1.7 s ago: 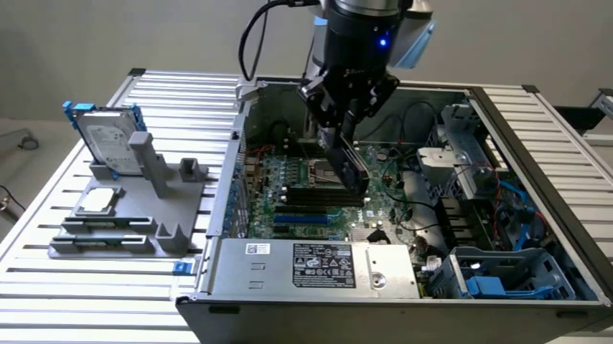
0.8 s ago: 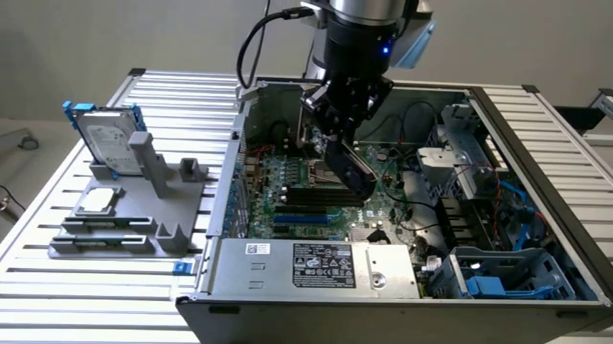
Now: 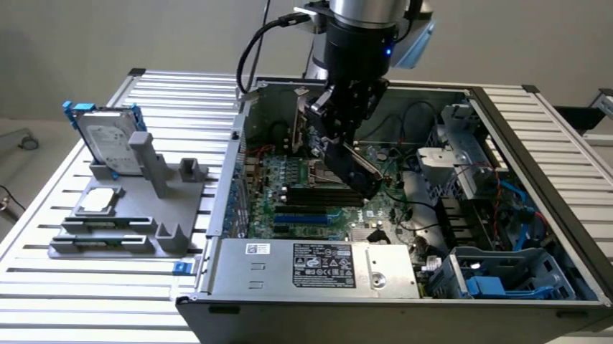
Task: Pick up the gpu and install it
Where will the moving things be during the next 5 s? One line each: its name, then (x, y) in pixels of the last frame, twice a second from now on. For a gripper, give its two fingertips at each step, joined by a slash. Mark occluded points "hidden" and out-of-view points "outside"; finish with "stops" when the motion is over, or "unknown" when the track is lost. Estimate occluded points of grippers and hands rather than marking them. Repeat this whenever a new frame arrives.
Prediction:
black graphics card: (338, 157) (338, 158) (339, 158) (339, 158) (339, 158) (339, 160) (338, 161) (338, 162) (336, 164) (333, 166) (329, 169)
gripper: (342, 146)/(334, 151) (342, 147)/(335, 152) (342, 148)/(336, 153) (342, 148)/(337, 154) (342, 149)/(338, 155) (341, 150)/(339, 157) (341, 152)/(339, 159) (341, 154)/(340, 161) (340, 156)/(340, 163) (336, 159)/(336, 166) (329, 160)/(329, 168)

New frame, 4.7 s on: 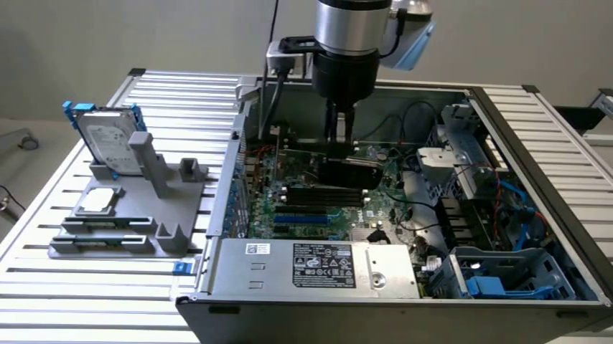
black graphics card: (331, 166) (327, 170) (322, 174) (317, 178) (313, 181) (310, 183) (308, 185) (307, 187) (306, 189) stops
gripper: (332, 159)/(332, 167) (328, 161)/(328, 169) (325, 165)/(325, 172) (320, 169)/(320, 177) (314, 171)/(314, 179) (311, 173)/(311, 181) (309, 176)/(309, 184) (308, 180)/(308, 188) (308, 182)/(307, 190) stops

